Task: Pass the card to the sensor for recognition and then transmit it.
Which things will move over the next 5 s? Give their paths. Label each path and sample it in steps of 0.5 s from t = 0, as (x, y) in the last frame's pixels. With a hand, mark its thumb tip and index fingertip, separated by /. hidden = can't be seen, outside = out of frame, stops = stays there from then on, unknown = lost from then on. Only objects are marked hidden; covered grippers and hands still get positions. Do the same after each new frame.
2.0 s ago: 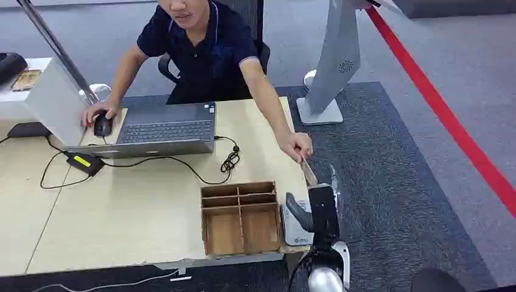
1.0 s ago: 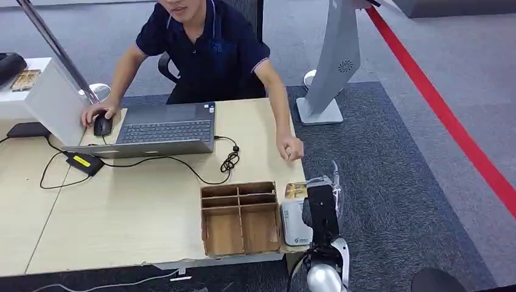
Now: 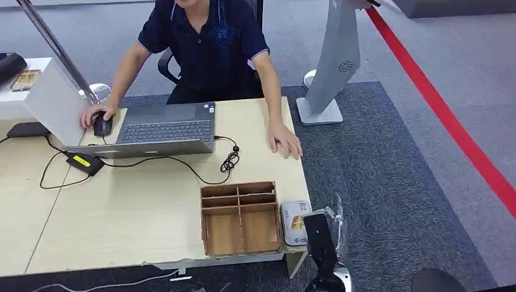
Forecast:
yellow printed card: (305, 222) (293, 225) (289, 224) (286, 223) (293, 202) (300, 180) (305, 163) hidden (302, 134) (299, 131) (297, 129)
human hand on the right: (274, 150)/(286, 156) (274, 150)/(286, 156) (275, 150)/(286, 156) (275, 150)/(286, 156) (283, 151)/(290, 157) (292, 151)/(294, 158) (296, 150)/(294, 158) (258, 139)/(271, 150) (281, 133)/(298, 135) (290, 130)/(302, 125) (292, 128)/(303, 124)
right robot hand: (311, 223)/(310, 214) (299, 223)/(299, 212) (293, 223)/(293, 213) (288, 223)/(286, 214) (294, 202)/(293, 192) (300, 181)/(300, 171) (302, 165)/(307, 151) (285, 165)/(316, 133) (263, 181)/(303, 139) (254, 196)/(295, 145) (247, 203)/(288, 149)
left robot hand: (202, 288)/(230, 283) (205, 286)/(233, 283) (206, 284)/(235, 282) (208, 282)/(236, 280) (209, 281)/(237, 279) (209, 279)/(237, 278) (210, 278)/(238, 277) (210, 277)/(239, 275) (210, 276)/(239, 274) stops

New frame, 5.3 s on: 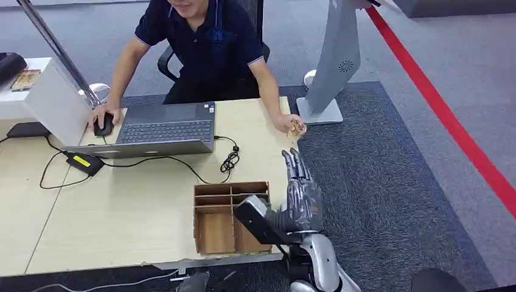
right robot hand: (244, 207)/(284, 151) (235, 206)/(273, 156) (229, 202)/(264, 156) (226, 201)/(261, 157) (227, 201)/(260, 159) (228, 201)/(261, 160) (232, 201)/(261, 161) (242, 201)/(259, 164) (246, 201)/(257, 168) (248, 200)/(255, 171) (248, 199)/(254, 173)
left robot hand: (209, 273)/(235, 272) (212, 271)/(239, 271) (214, 266)/(241, 270) stops

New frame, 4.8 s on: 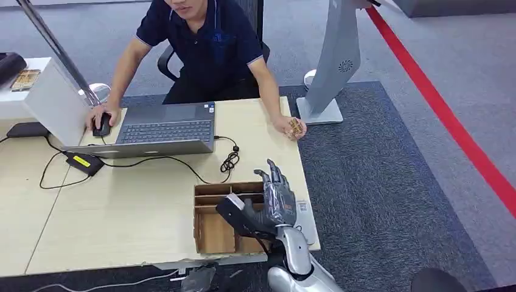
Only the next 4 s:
pale yellow printed card: (251, 196) (251, 196) (251, 196) (251, 196) (251, 196) (251, 194) (254, 193) (275, 183) (295, 171)
right robot hand: (248, 199)/(255, 172) (248, 199)/(253, 175) (248, 199)/(252, 177) (248, 199)/(250, 181) (250, 198)/(248, 190) (254, 197)/(249, 191) (259, 194)/(254, 188) (286, 185)/(279, 180) (305, 179)/(301, 170)
left robot hand: (216, 264)/(241, 270) (216, 264)/(241, 270) (216, 264)/(241, 270) (216, 264)/(241, 270) (217, 264)/(243, 270) (218, 263)/(244, 270) (216, 264)/(242, 269) (208, 266)/(233, 270) (204, 272)/(229, 272)

